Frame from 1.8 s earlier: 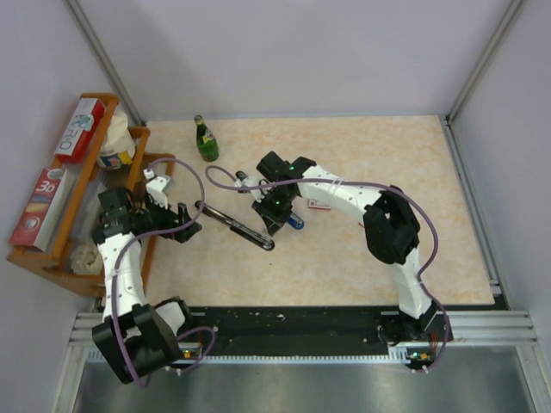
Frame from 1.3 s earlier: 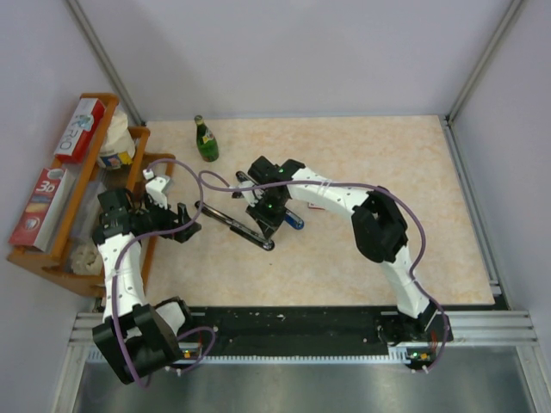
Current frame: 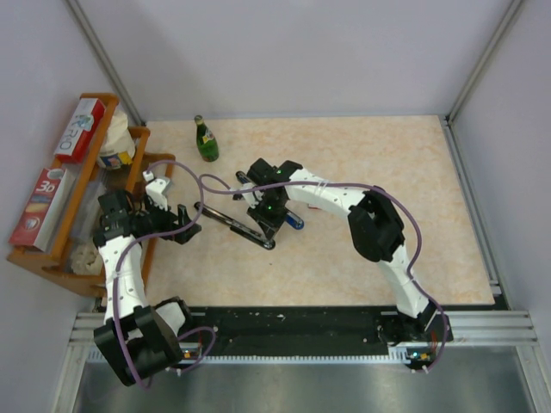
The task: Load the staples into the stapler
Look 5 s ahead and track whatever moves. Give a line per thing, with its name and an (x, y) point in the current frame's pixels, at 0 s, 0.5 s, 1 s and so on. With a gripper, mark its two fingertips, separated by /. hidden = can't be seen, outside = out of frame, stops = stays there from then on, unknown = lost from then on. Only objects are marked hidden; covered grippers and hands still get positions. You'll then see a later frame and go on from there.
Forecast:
robot's right gripper: (269, 240)/(270, 238) (270, 237)/(271, 235) (270, 236)/(271, 234) (269, 236)/(271, 234) (269, 237)/(272, 233) (268, 236)/(272, 229) (271, 232)/(275, 225) (272, 231)/(276, 224) (273, 233)/(277, 226) (272, 234)/(276, 226) (273, 242)/(277, 233)

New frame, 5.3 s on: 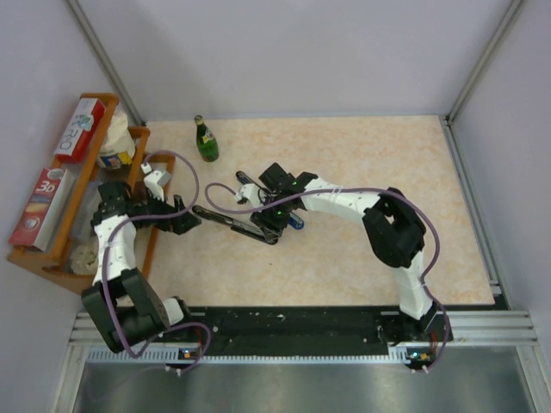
black stapler: (235, 225) (235, 225) (236, 225) (238, 225) (241, 226) (244, 226) (246, 226) (248, 226) (252, 224) (255, 222) (260, 221)
robot's left gripper: (182, 213)/(200, 220) (179, 212)/(198, 215) (184, 212)/(202, 214) (184, 211)/(203, 213) (191, 214)/(210, 217) (190, 212)/(209, 215) (194, 213)/(214, 214) (198, 208)/(217, 211) (206, 188)/(225, 195) (229, 189)/(242, 201) (239, 192)/(248, 204)
robot's right gripper: (267, 239)/(270, 228) (265, 235)/(267, 226) (265, 235)/(267, 228) (265, 235)/(266, 228) (270, 234)/(271, 227) (271, 234)/(271, 227) (271, 234)/(271, 228) (273, 234)/(273, 229) (274, 232)/(275, 228) stops

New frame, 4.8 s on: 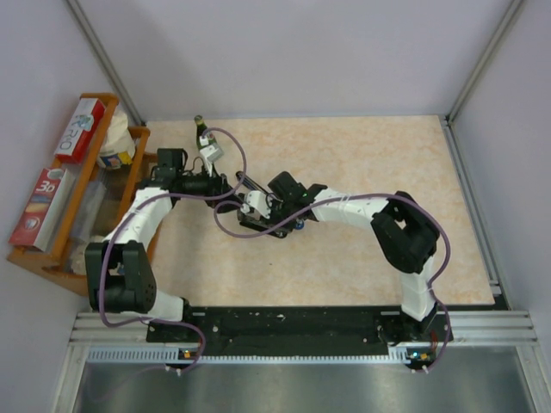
robot's left gripper: (236, 192)/(247, 204) (242, 190)/(249, 201) (229, 186)/(236, 195) stops
robot's right gripper: (277, 230)/(277, 226) (277, 230)/(277, 226) (279, 228)/(279, 225) (281, 229)/(282, 225) (291, 240)/(292, 234) (289, 249)/(290, 242) (277, 250)/(278, 243) (276, 247)/(276, 238) (275, 232)/(276, 223) (273, 228)/(274, 219) (276, 232)/(278, 222)

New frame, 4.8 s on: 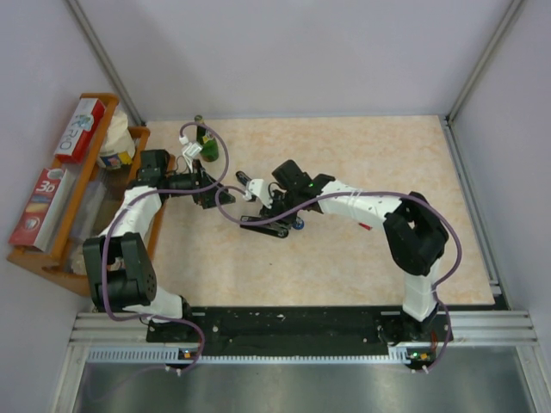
robot's left gripper: (229, 190)/(235, 198) (229, 191)/(235, 197) (231, 184)/(239, 190) (235, 172)/(247, 173) (236, 164)/(251, 164) (236, 165)/(252, 164) (237, 168)/(255, 167) (237, 175)/(256, 174) (237, 176)/(257, 175) (241, 174)/(259, 174) (246, 159)/(261, 162)
robot's right gripper: (274, 227)/(276, 216) (275, 241)/(277, 232) (271, 247)/(273, 236) (294, 223)/(298, 211) (296, 224)/(301, 213) (296, 224)/(300, 215) stops

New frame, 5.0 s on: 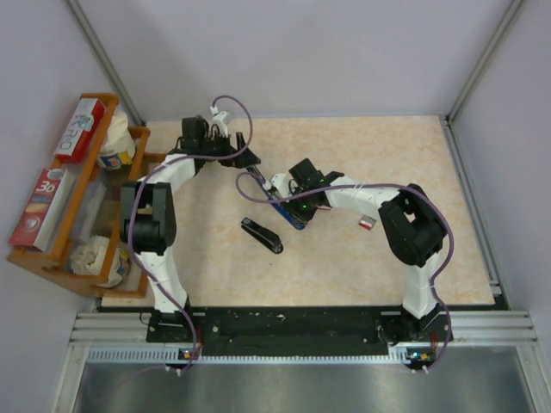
blue stapler: (276, 200) (278, 201) (275, 205) (276, 205) (278, 206) (281, 207) (282, 209) stops
robot's left gripper: (246, 158)/(261, 161) (259, 153)/(271, 160) (280, 178)/(285, 183) (274, 166)/(281, 169) (255, 165)/(263, 166) (254, 173)/(262, 176) (254, 174)/(262, 177) (253, 178)/(261, 182) (245, 175)/(256, 184) (229, 181)/(245, 194) (209, 192)/(230, 209)
robot's right gripper: (295, 223)/(298, 218) (295, 222)/(298, 218) (292, 217)/(294, 213) (291, 216)/(293, 212) (292, 217)/(293, 213) (297, 217)/(299, 214) (298, 220)/(301, 215) (300, 223)/(305, 215) (303, 217)/(313, 200) (313, 207)/(332, 182) (341, 193)/(369, 173)

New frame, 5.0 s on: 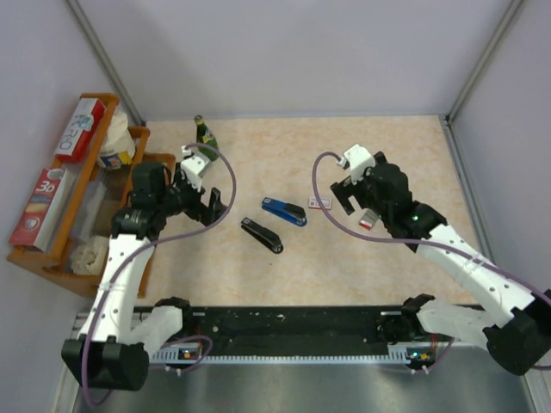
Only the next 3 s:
robot's left gripper: (206, 191)/(228, 208) (187, 190)/(215, 204) (172, 187)/(204, 200) (172, 200)/(204, 214) (178, 206)/(209, 221) (163, 201)/(197, 208) (158, 200)/(193, 204)
robot's right gripper: (343, 191)/(371, 171) (364, 171)/(401, 160) (375, 169)/(414, 161) (375, 172)/(414, 164) (375, 173)/(415, 163) (376, 173)/(415, 163) (390, 166)/(432, 162)

